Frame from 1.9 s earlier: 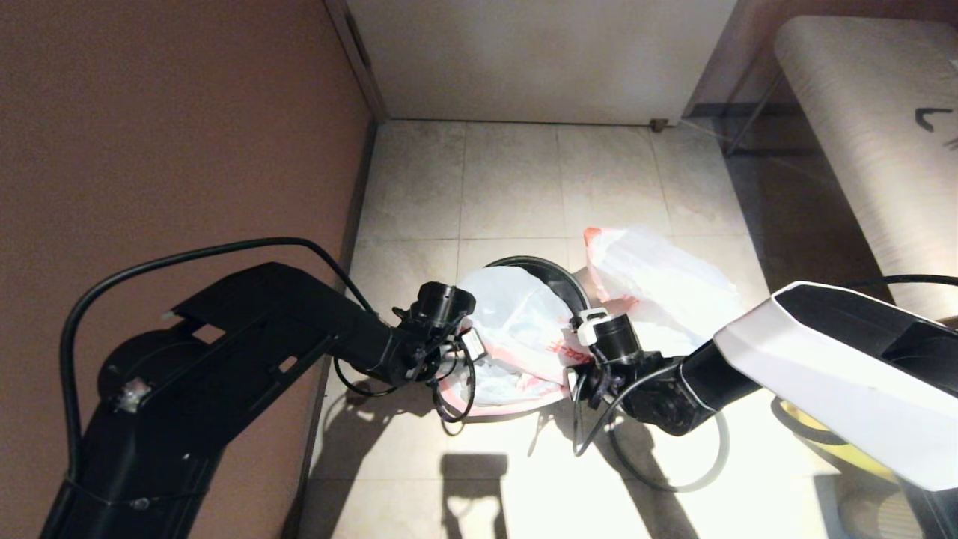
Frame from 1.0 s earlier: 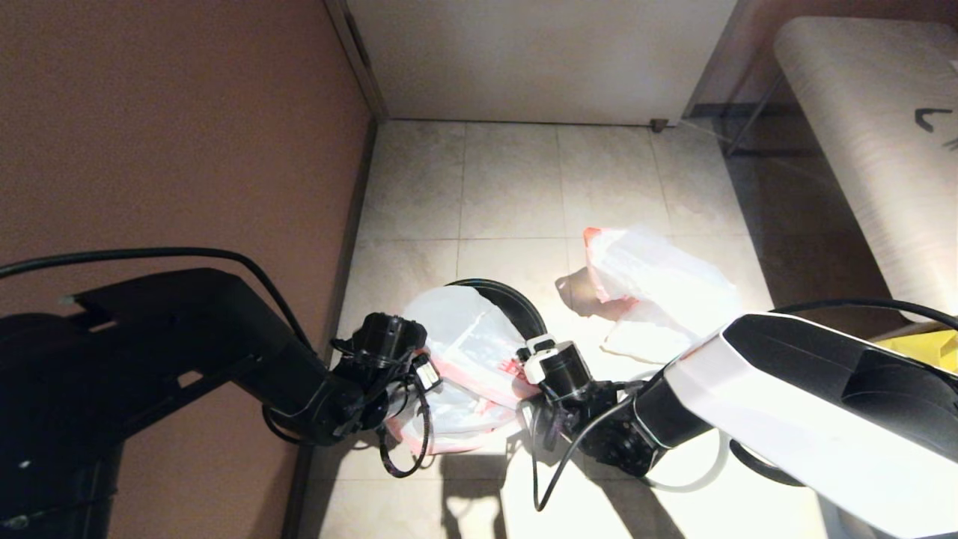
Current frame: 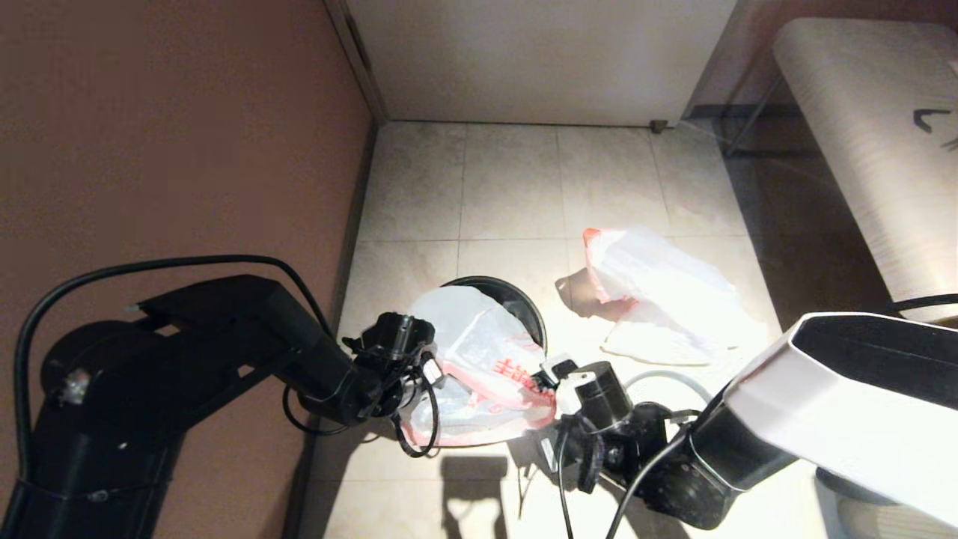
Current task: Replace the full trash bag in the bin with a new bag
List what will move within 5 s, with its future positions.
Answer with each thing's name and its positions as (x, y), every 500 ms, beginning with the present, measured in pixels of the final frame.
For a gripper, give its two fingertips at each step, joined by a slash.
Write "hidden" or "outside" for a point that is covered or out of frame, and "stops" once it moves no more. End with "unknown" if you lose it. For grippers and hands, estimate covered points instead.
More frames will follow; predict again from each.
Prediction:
white trash bag with red print: (474, 368) (474, 368) (473, 368) (477, 366) (484, 363) (492, 360) (497, 360) (503, 365) (510, 374) (513, 382) (518, 392)
black round bin: (476, 356) (476, 356) (476, 356) (479, 357) (483, 359) (488, 360) (493, 363) (499, 371) (506, 383) (510, 390) (515, 398)
robot's left gripper: (415, 381)/(420, 378) (417, 383)/(422, 380) (421, 384)/(426, 381) (422, 382)/(427, 379) (425, 380)/(430, 377) (430, 381)/(435, 378) (433, 383)/(438, 380) (439, 386)/(444, 384) (445, 398)/(451, 396) (446, 398)/(452, 396) (451, 405)/(456, 403)
robot's right gripper: (531, 428)/(574, 407) (530, 435)/(562, 413) (527, 424)/(528, 423) (535, 419)/(536, 418) (551, 405)/(552, 405) (578, 363)/(579, 363) (578, 339)/(579, 338) (591, 313)/(592, 312) (600, 296)/(601, 296) (606, 325)/(607, 324) (602, 307)/(603, 307)

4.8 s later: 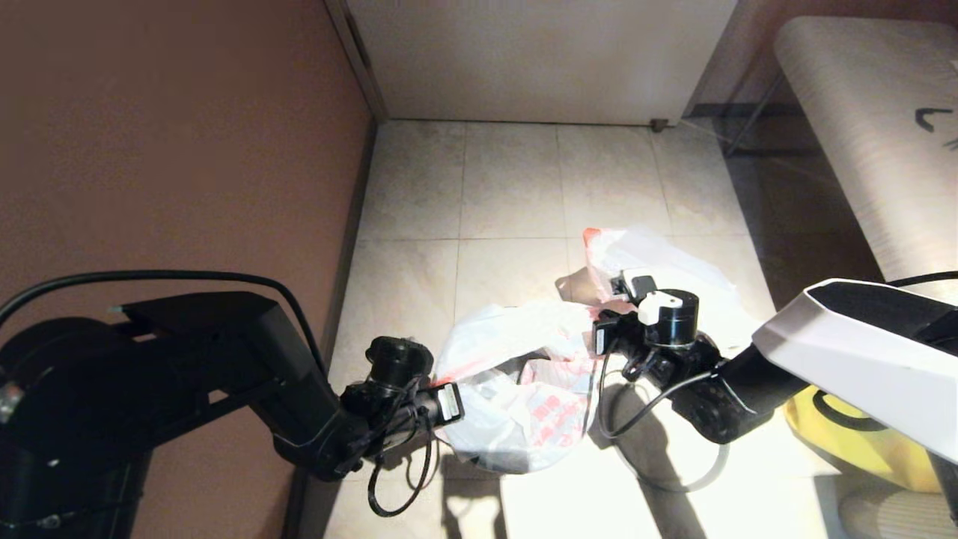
white trash bag with red print: (513, 385) (524, 402) (535, 420) (539, 430) (537, 428) (541, 427) (543, 426) (538, 422) (530, 416) (521, 413) (513, 411)
black round bin: (512, 392) (520, 407) (529, 423) (534, 433) (534, 433) (537, 433) (538, 433) (533, 430) (525, 423) (518, 420) (512, 417)
robot's left gripper: (450, 403)/(456, 401) (455, 414)/(461, 413) (464, 422)/(470, 422) (465, 423)/(470, 423) (465, 421)/(470, 420) (465, 424)/(471, 424) (467, 424)/(473, 424) (465, 403)/(471, 404) (459, 402)/(464, 403) (451, 391)/(456, 390) (446, 397)/(457, 397)
robot's right gripper: (606, 309)/(607, 309) (583, 307)/(584, 307) (568, 295)/(569, 295) (560, 342)/(561, 342) (547, 391)/(548, 390) (533, 342)/(534, 341) (539, 301)/(540, 300) (575, 298)/(576, 298) (607, 312)/(608, 312) (647, 332)/(648, 332) (709, 352)/(711, 352)

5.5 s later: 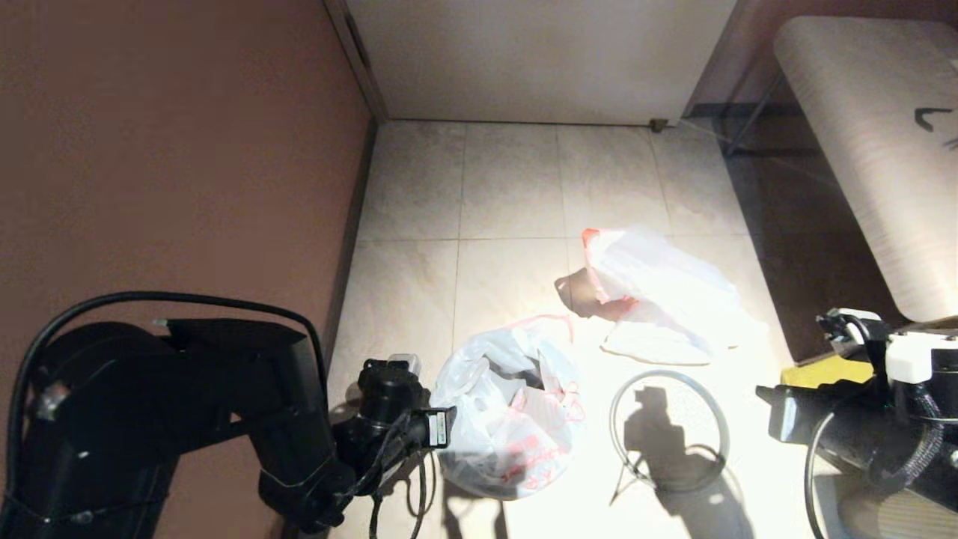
robot's left gripper: (414, 410)/(453, 411) (411, 415)/(446, 425) (484, 405)/(485, 406) (513, 413)/(514, 413) (504, 411)/(504, 412) (505, 401)/(506, 402) (469, 404)/(470, 405) (418, 308)/(419, 308) (428, 270)/(429, 270) stops
robot's right gripper: (761, 386)/(762, 386) (788, 421)/(790, 421) (793, 420)/(794, 421) (797, 401)/(799, 401) (842, 381)/(843, 382) (853, 399)/(855, 400) (799, 395)/(800, 396) (749, 376)/(750, 376) (732, 402)/(734, 401) (720, 414)/(749, 405) (703, 413)/(740, 403)

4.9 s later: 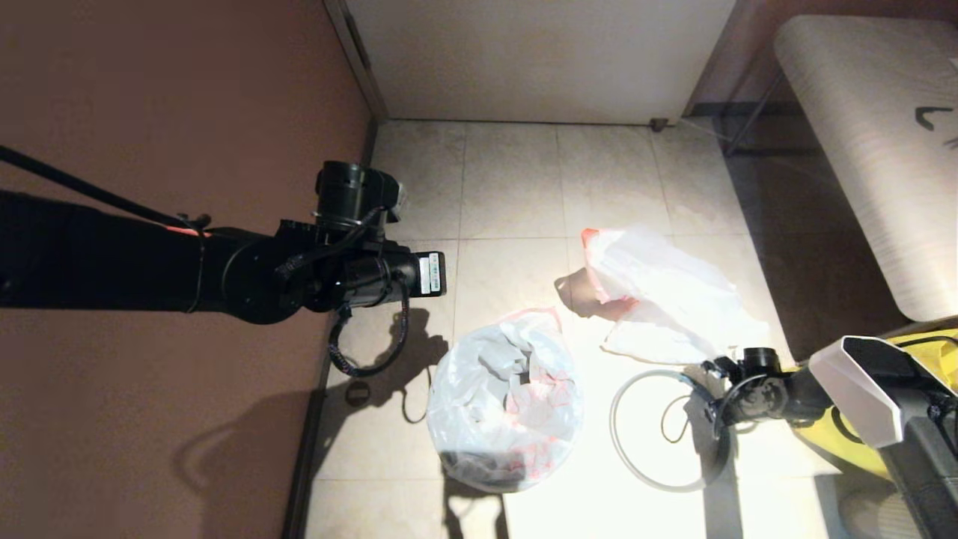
grey bin rim ring: (669, 431) (669, 431) (660, 434) (671, 409) (681, 359) (579, 358) (520, 390) (499, 409) (505, 408) (514, 399) (514, 398)
robot's left gripper: (431, 276)/(432, 276) (429, 274)/(430, 274) (431, 273)/(432, 273) (430, 253)/(431, 253) (398, 222)/(399, 222) (355, 189)/(357, 188) (339, 168)/(340, 167) (333, 164)/(334, 163) (333, 164)/(335, 163) (339, 170)/(341, 169) (340, 171)/(342, 171)
robot's right gripper: (705, 413)/(740, 403) (703, 418)/(733, 409) (717, 417)/(718, 417) (739, 410)/(740, 410) (773, 365)/(774, 366) (663, 348)/(665, 348) (588, 366)/(590, 366) (576, 392)/(577, 392) (581, 384)/(582, 383) (592, 375)/(593, 374) (595, 375)/(596, 375)

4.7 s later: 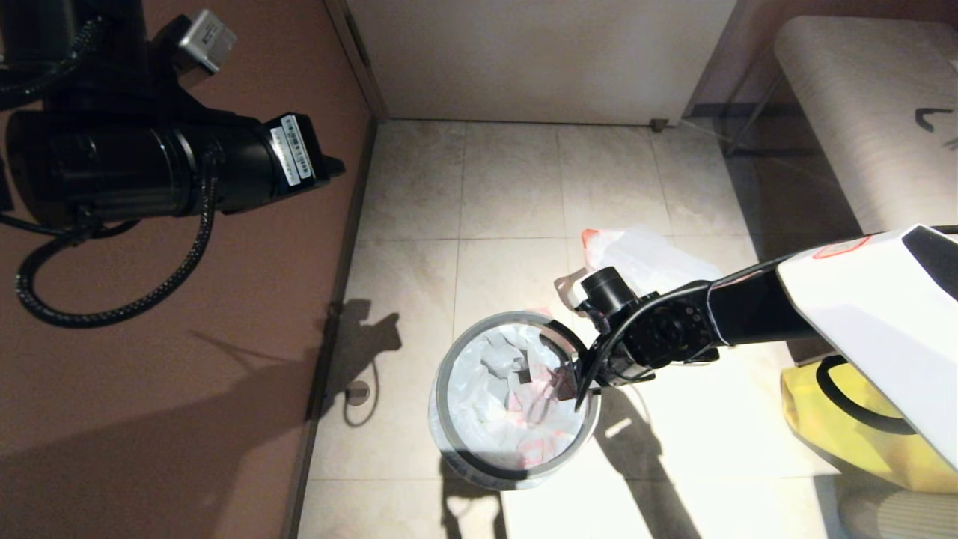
grey bin rim ring: (516, 395) (513, 396) (508, 394) (500, 396) (495, 401) (489, 403) (485, 405) (492, 408) (501, 411) stops
robot's right gripper: (596, 372)/(597, 372) (591, 375)/(592, 374) (586, 380)/(587, 380) (579, 372)/(581, 372) (574, 381)/(576, 381) (570, 381)/(571, 381) (568, 376)/(569, 376) (572, 379)/(573, 379) (579, 381)/(581, 381) (576, 375)/(577, 375) (558, 379)/(589, 371)

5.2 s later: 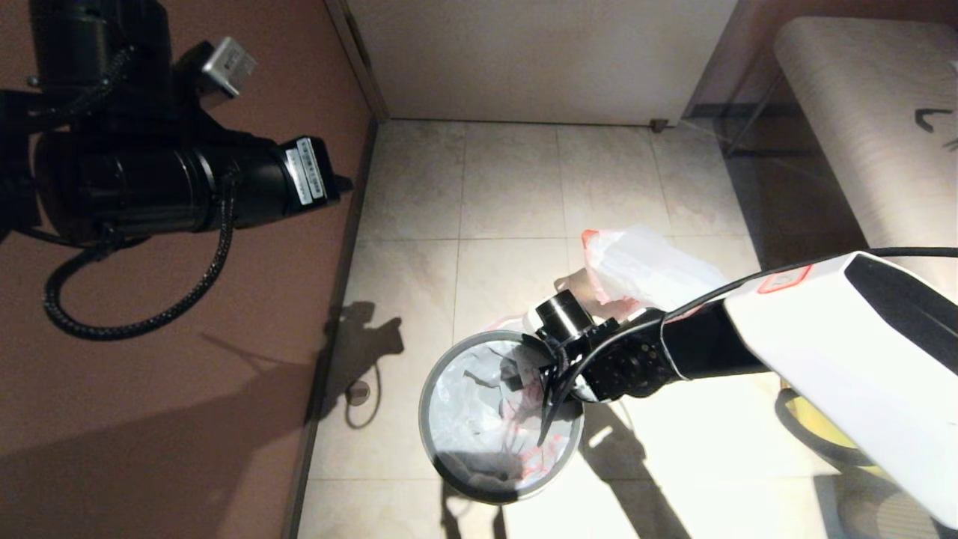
robot's left gripper: (349, 190)/(351, 190) (423, 356)/(424, 356) (439, 386)/(440, 386) (433, 409)/(433, 409) (434, 414)/(434, 414) (457, 353)/(458, 353) (403, 258)/(404, 258) (246, 203)/(248, 203) (1, 242)/(3, 241) outside outside
robot's right gripper: (552, 379)/(594, 369) (572, 347)/(598, 346) (553, 339)/(554, 339) (554, 360)/(554, 360) (560, 361)/(561, 361) (562, 321)/(563, 321) (689, 262)/(690, 262) (832, 271)/(834, 271) outside outside outside

